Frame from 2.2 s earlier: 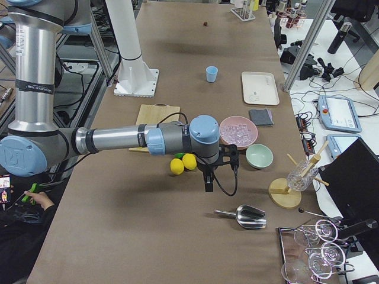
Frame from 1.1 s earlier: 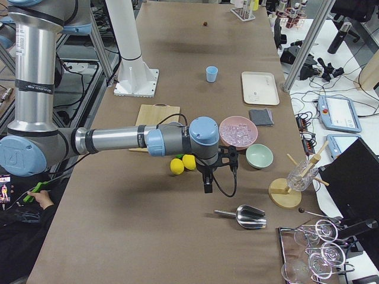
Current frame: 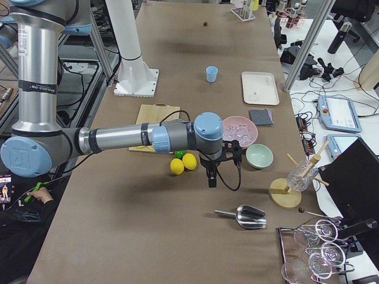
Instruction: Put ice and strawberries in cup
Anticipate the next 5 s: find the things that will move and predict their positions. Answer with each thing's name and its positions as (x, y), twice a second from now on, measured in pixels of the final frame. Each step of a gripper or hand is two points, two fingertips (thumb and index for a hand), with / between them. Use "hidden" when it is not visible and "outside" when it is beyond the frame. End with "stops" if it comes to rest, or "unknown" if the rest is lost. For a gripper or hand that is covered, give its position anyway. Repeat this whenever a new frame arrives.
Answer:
robot's right gripper: (210, 164)/(212, 184) (212, 162)/(214, 182) (212, 159)/(215, 178) (220, 145)/(224, 163) (227, 125)/(232, 140) (236, 118)/(242, 132) (241, 120)/(248, 132) (238, 124)/(244, 135) (234, 128)/(241, 138) stops

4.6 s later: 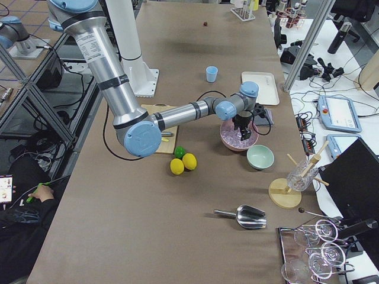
clear ice cube: (241, 137) (241, 137) (241, 138) (240, 138) (240, 138) (241, 137) (242, 137) (242, 119) (241, 98) (229, 85) (216, 73)
human hand on the right: (34, 198)/(28, 195) (27, 197)/(24, 192) (21, 196)/(20, 188) (16, 197)/(17, 186) (13, 199)/(15, 185) (14, 198)/(15, 183) (17, 197)/(19, 181) (18, 197)/(19, 183) (17, 198)/(18, 186) outside outside
robot's right gripper: (236, 130)/(242, 140) (237, 128)/(244, 138) (236, 129)/(242, 138) (236, 131)/(241, 139) (236, 131)/(241, 138) (237, 132)/(241, 138) (239, 133)/(242, 137) (244, 127)/(247, 131) (243, 95)/(244, 99) (224, 70)/(225, 74) (214, 65)/(214, 69)

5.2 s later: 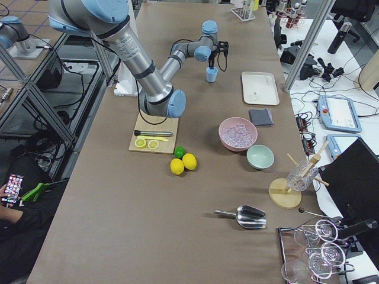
human hand on the right: outside outside outside outside outside outside (9, 196)/(9, 180) (11, 193)/(15, 178) (13, 191)/(21, 177) (13, 191)/(23, 178) (10, 194)/(17, 182)
robot's right gripper: (212, 65)/(212, 69) (211, 65)/(211, 69) (214, 61)/(213, 70) (225, 68)/(226, 79) (235, 94)/(242, 105) (242, 117)/(252, 127) (238, 130)/(245, 138) (232, 134)/(238, 140) (227, 132)/(233, 138) stops

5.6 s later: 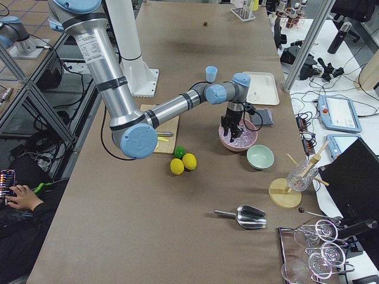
clear ice cube: (227, 141) (227, 141) (227, 141) (227, 141) (227, 140) (230, 137) (233, 109) (230, 92) (222, 84) (214, 75) hidden
human hand on the right: (7, 198)/(10, 188) (6, 198)/(11, 186) (5, 199)/(11, 184) (7, 199)/(13, 183) (8, 198)/(14, 182) (8, 201)/(11, 185) (9, 200)/(10, 184) (10, 200)/(10, 184) (10, 200)/(12, 183) (10, 200)/(13, 182) (13, 197)/(17, 180)
human hand on the left: outside outside (2, 183)/(2, 189) (2, 183)/(2, 189) (3, 183)/(3, 190) (5, 183)/(8, 193) (6, 184)/(8, 195) (6, 184)/(8, 194) (5, 184)/(7, 193) (5, 184)/(6, 191) (3, 183)/(5, 190)
robot's right gripper: (225, 136)/(231, 142) (225, 137)/(231, 143) (224, 138)/(230, 143) (224, 138)/(229, 143) (225, 140)/(227, 143) (229, 136)/(232, 138) (236, 110)/(238, 113) (225, 79)/(226, 82) (213, 67)/(213, 69) stops

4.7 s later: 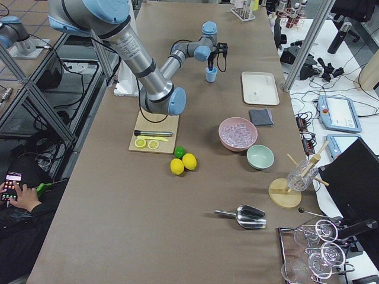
human hand on the right: (11, 200)/(14, 182) (16, 194)/(20, 179) (20, 192)/(23, 179) (22, 193)/(25, 180) (20, 194)/(22, 182) (21, 195)/(22, 183) (20, 195)/(22, 185) (20, 196)/(22, 186) (20, 197)/(23, 187) (23, 196)/(26, 184) (15, 196)/(16, 182)
robot's right gripper: (211, 68)/(211, 70) (211, 65)/(211, 71) (221, 57)/(220, 68) (230, 69)/(231, 80) (235, 97)/(240, 109) (239, 116)/(242, 129) (238, 117)/(239, 129) (229, 121)/(230, 132) (227, 127)/(229, 136) (225, 130)/(227, 139) (224, 132)/(225, 141)

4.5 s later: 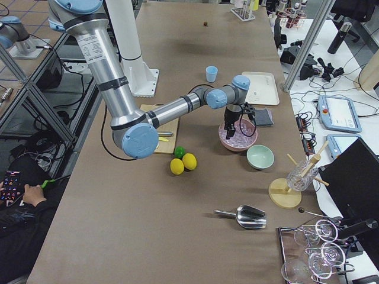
clear ice cube: (225, 137) (225, 137) (225, 137) (227, 135) (233, 126) (238, 108) (226, 89) (215, 71) (212, 68) hidden hidden
human hand on the right: (24, 196)/(27, 185) (15, 196)/(17, 182) (16, 192)/(22, 178) (17, 191)/(26, 176) (17, 192)/(23, 179) (14, 195)/(15, 182) (14, 198)/(13, 186) (14, 200)/(12, 191) stops
human hand on the left: (3, 182)/(3, 189) (4, 183)/(6, 190) (4, 182)/(5, 189) (3, 182)/(4, 189) (3, 182)/(3, 189) (6, 184)/(5, 191) (4, 188)/(4, 195) (2, 191)/(3, 199) (1, 186)/(2, 195) (2, 182)/(3, 193) (1, 183)/(2, 193)
robot's right gripper: (225, 130)/(227, 139) (224, 132)/(225, 141) (223, 133)/(224, 139) (224, 132)/(225, 136) (233, 125)/(234, 129) (240, 100)/(241, 105) (226, 71)/(226, 76) (216, 63)/(215, 67) (214, 63)/(213, 68) (214, 62)/(213, 70) (217, 56)/(215, 69)

